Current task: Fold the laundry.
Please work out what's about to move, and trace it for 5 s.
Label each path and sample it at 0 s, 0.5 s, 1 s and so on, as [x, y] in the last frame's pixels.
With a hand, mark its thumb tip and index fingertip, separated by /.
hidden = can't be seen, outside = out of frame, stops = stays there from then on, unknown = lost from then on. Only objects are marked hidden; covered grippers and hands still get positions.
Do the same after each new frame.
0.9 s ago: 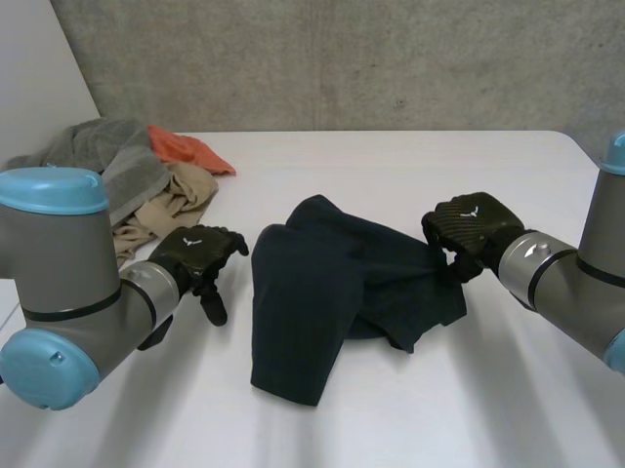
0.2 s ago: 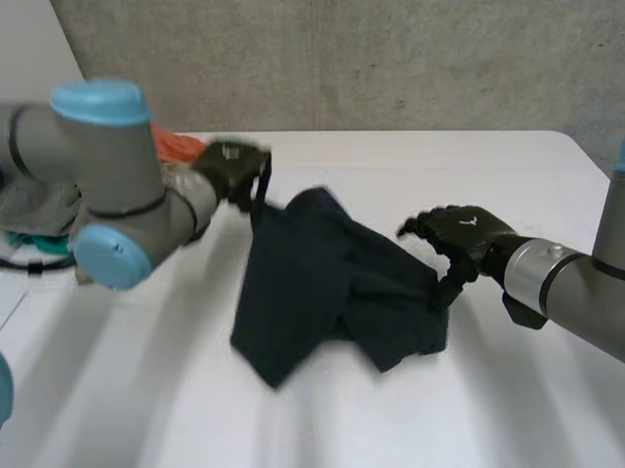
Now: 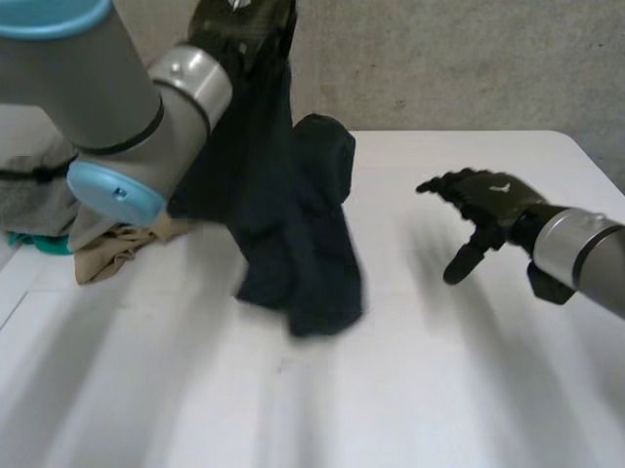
dark shorts: [273, 193] [242, 216] [244, 226] [275, 220] [318, 210] [361, 199] [352, 252] [343, 294] [313, 258] [238, 139] [330, 247]
left robot hand: [273, 73]/[284, 58] [321, 284]/[342, 237] [282, 259]/[297, 235] [257, 228]/[269, 212] [237, 196]/[249, 180] [217, 164]/[228, 148] [216, 247]/[232, 188] [216, 312]/[234, 235] [221, 306]/[228, 292] outside [229, 202]/[242, 181]
right robot hand: [450, 279]/[418, 189] [499, 257]/[467, 176] [467, 306]/[424, 228] [449, 273]/[412, 210] [437, 209]/[411, 164] [425, 144]/[411, 119] [457, 227]/[415, 163] [474, 295]/[418, 215] [438, 305]/[416, 277] outside [431, 173]/[418, 153]

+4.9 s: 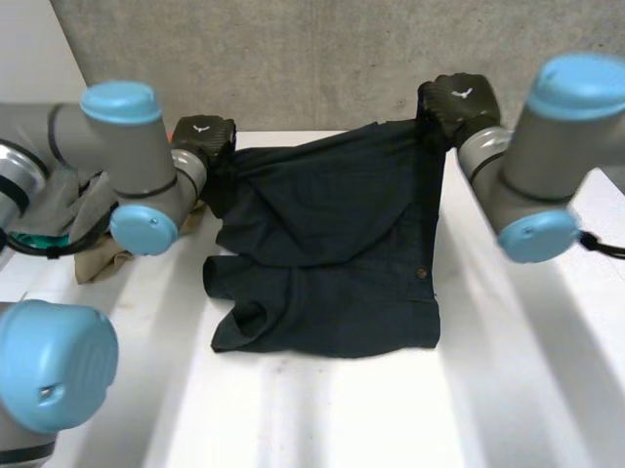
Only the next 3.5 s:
dark shorts: [332, 246] [324, 252] [318, 257] [305, 254] [302, 249] [311, 215] [315, 183] [319, 150]
left robot hand: [223, 179]/[231, 167] [255, 291]/[282, 237] [273, 355]/[298, 280] [170, 291]/[194, 220] [186, 339]/[219, 283] [190, 206]/[202, 186] [205, 172]/[217, 154] [220, 138]/[232, 122]
right robot hand: [433, 144]/[423, 127] [422, 289]/[397, 256] [405, 397]/[371, 351] [404, 348]/[378, 300] [400, 318]/[374, 277] [420, 229]/[408, 209] [430, 189]/[419, 170] [440, 149]/[430, 131]

